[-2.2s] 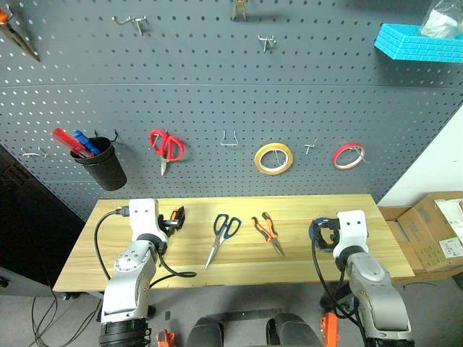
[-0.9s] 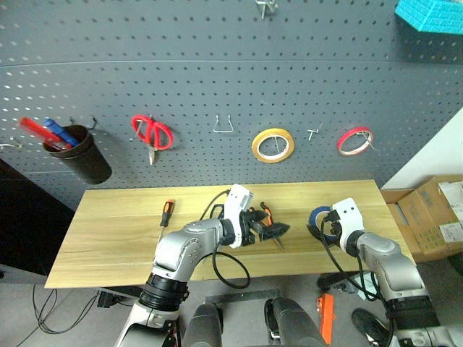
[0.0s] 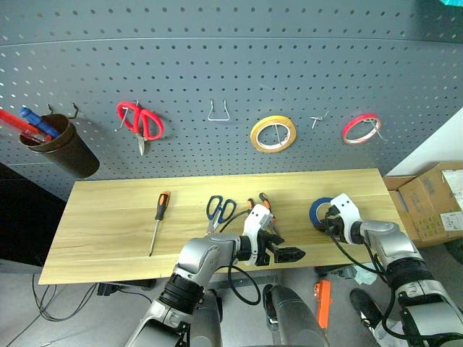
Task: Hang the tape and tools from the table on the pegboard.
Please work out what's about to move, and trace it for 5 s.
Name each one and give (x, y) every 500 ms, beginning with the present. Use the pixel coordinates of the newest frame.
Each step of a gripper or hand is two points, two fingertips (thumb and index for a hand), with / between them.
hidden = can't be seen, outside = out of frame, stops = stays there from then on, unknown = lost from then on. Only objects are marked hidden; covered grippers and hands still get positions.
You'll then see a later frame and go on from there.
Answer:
blue tape roll: (328, 214) (336, 199) (324, 144) (314, 135) (312, 147) (307, 147) (302, 141) (310, 135) (317, 131) (319, 130) (323, 130)
orange-handled pliers: (265, 215) (268, 217) (267, 226) (267, 227) (267, 228) (267, 228) (265, 223) (268, 218) (271, 215) (271, 214) (259, 184)
blue-handled scissors: (216, 218) (219, 221) (219, 232) (220, 232) (220, 233) (220, 233) (219, 228) (221, 222) (223, 219) stops
black and orange screwdriver: (160, 216) (163, 218) (166, 225) (167, 227) (167, 227) (167, 227) (166, 224) (166, 218) (167, 215) stops
left gripper: (305, 253)/(284, 241) (299, 229)/(278, 218) (294, 194)/(275, 187) (291, 190)/(272, 183) (290, 189)/(271, 182) (289, 191)/(271, 184) (267, 227)/(246, 218) (251, 248)/(227, 239) (251, 246)/(226, 238) (254, 243)/(229, 235) (243, 215)/(221, 211)
right gripper: (315, 226)/(327, 218) (321, 217)/(327, 212) (306, 163)/(313, 158) (302, 156)/(308, 151) (300, 170)/(308, 162) (295, 181)/(310, 164) (275, 212)/(294, 193) (267, 224)/(280, 213) (270, 222)/(279, 216) (271, 221)/(278, 216) (259, 195)/(269, 188)

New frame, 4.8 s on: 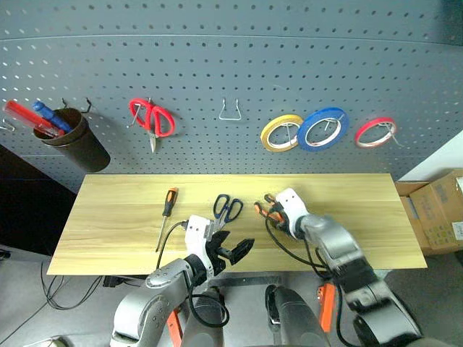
blue tape roll: (323, 129) (324, 132) (325, 137) (328, 140) (326, 143) (321, 140) (320, 136) (319, 135) (317, 134) (324, 144) (320, 150)
orange-handled pliers: (271, 214) (240, 139) (237, 46) (248, 103) (264, 124) (260, 129) (257, 127) (255, 126) (253, 126) (265, 133) (263, 139)
blue-handled scissors: (224, 217) (226, 218) (227, 219) (230, 218) (230, 222) (227, 222) (226, 220) (226, 219) (205, 204) (177, 173) (161, 147)
black and orange screwdriver: (167, 213) (170, 213) hidden hidden hidden hidden (171, 215) (171, 215) (168, 215) (177, 215) (176, 221)
left gripper: (255, 239)/(230, 231) (226, 178)/(206, 181) (230, 150)/(213, 158) (234, 158)/(216, 164) (228, 179)/(207, 181) (221, 216)/(200, 212) (222, 237)/(206, 230) (218, 234)/(211, 231) (200, 222)/(193, 219) (174, 199)/(168, 197) (161, 174)/(153, 173)
right gripper: (273, 222)/(280, 217) (237, 154)/(253, 145) (233, 67)/(250, 56) (242, 116)/(255, 116) (247, 161)/(274, 153) (254, 201)/(275, 179) (253, 245)/(261, 212) (257, 244)/(263, 210) (247, 220)/(265, 190) (245, 211)/(264, 181) (242, 206)/(263, 175)

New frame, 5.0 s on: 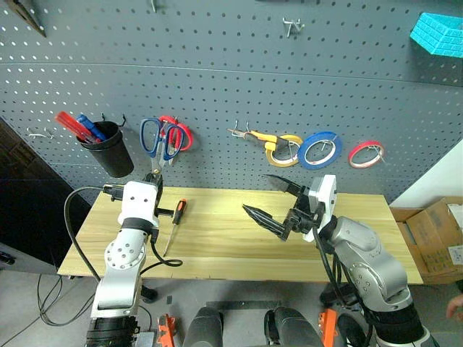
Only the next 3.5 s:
blue tape roll: (320, 150) (320, 152) (315, 151) (318, 143) (316, 135) (310, 132) (319, 140) (323, 151)
orange-handled pliers: (263, 139) (265, 140) (260, 140) (258, 133) (252, 126) (245, 125) (258, 130) (266, 138)
blue-handled scissors: (161, 147) (173, 142) (174, 147) (169, 140) (159, 133) (148, 134) (166, 134) (178, 141)
black and orange screwdriver: (176, 221) (178, 222) (174, 223) (172, 218) (169, 215) (166, 219) (137, 151) (106, 63)
left gripper: (161, 174)/(153, 173) (173, 167)/(166, 166) (181, 203)/(155, 202) (187, 200)/(163, 199) (188, 201)/(165, 200) (179, 202)/(168, 201) (144, 142)/(131, 141) (114, 54)/(101, 53)
right gripper: (242, 206)/(263, 175) (244, 201)/(265, 172) (242, 215)/(263, 186) (202, 216)/(220, 186) (203, 223)/(217, 193) (210, 219)/(225, 191) (216, 188)/(236, 165) (206, 154)/(229, 135)
human hand: (448, 317)/(457, 320) (458, 316)/(462, 319) outside outside outside outside outside outside

